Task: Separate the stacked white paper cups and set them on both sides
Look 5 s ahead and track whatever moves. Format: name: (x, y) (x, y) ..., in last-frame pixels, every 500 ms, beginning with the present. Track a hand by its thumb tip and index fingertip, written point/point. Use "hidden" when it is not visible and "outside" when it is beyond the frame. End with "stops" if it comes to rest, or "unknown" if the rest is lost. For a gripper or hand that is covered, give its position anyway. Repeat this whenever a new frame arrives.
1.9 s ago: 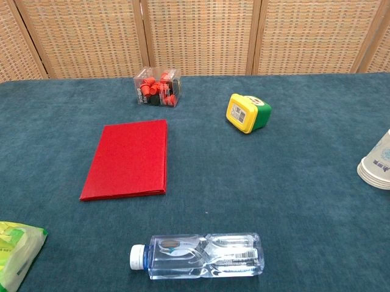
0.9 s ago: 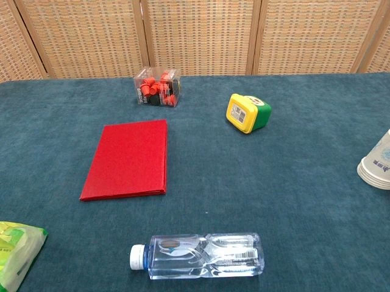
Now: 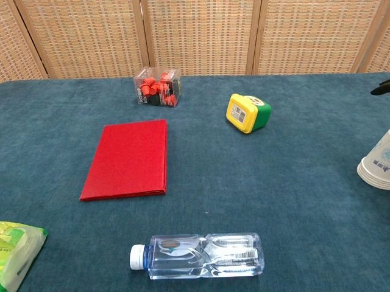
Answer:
stack of white paper cups: (386, 159) (386, 159) (386, 159) (380, 157) (356, 126) (314, 85) (276, 53) (260, 45) (258, 38) (258, 33) (253, 44)
white paper cup: (383, 164) (383, 164) (383, 164) (377, 162) (352, 130) (309, 90) (269, 58) (253, 49) (252, 42) (252, 37) (246, 47)
left robot hand: outside outside outside outside outside outside outside (28, 108)/(26, 38) (92, 89)/(84, 40) (132, 82)/(125, 45) (155, 77)/(154, 57)
right robot hand: (389, 137)/(371, 93) (389, 156)/(370, 112) (389, 169)/(371, 129) (386, 172)/(372, 142) (357, 140)/(349, 114) (312, 96)/(312, 70) (270, 57)/(281, 35) (252, 45)/(268, 25) (251, 37)/(266, 18) (251, 31)/(266, 12) (246, 42)/(261, 23)

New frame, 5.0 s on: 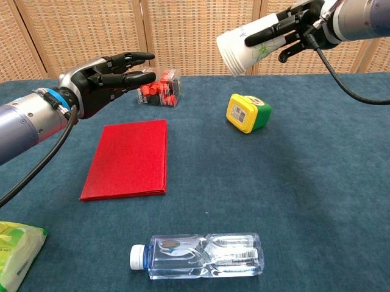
stack of white paper cups: (253, 44) (254, 43) (258, 42) (260, 44) (262, 44) (265, 43) (265, 43) (268, 44) (271, 45) (273, 45) (282, 40)
white paper cup: (246, 47) (248, 47) (250, 46) (253, 49) (255, 48) (257, 48) (258, 47) (260, 49) (260, 51) (260, 52) (222, 56)
left robot hand: (155, 77)/(154, 57) (181, 73)/(179, 58) (197, 70)/(194, 59) (215, 70)/(210, 60) (227, 65)/(221, 57) (236, 63)/(232, 57) (241, 58)/(234, 51) (245, 58)/(237, 51) (242, 59)/(235, 56) (239, 60)/(232, 58) (201, 63)/(195, 60)
right robot hand: (246, 42)/(261, 23) (247, 41)/(263, 22) (251, 41)/(267, 21) (253, 44)/(268, 24) (255, 43)/(271, 23) (258, 43)/(274, 23) (259, 43)/(275, 23) (261, 45)/(277, 23) (264, 45)/(280, 24) (266, 45)/(283, 24) (274, 40)/(291, 18)

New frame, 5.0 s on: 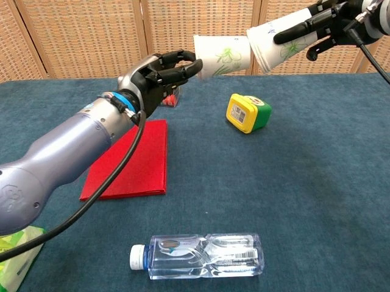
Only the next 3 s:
stack of white paper cups: (282, 40) (301, 49) (339, 97) (367, 145) (370, 166) (370, 171) (370, 172)
white paper cup: (222, 56) (174, 44) (89, 86) (43, 121) (30, 158) (36, 165) (39, 165)
left robot hand: (201, 63)/(195, 60) (148, 50)/(144, 44) (68, 86)/(66, 78) (24, 120)/(23, 113) (9, 132)/(23, 82) outside outside
right robot hand: (274, 40)/(291, 18) (294, 52)/(303, 27) (334, 105)/(335, 79) (368, 157)/(361, 131) (382, 177)/(366, 139) (388, 153)/(372, 108) outside

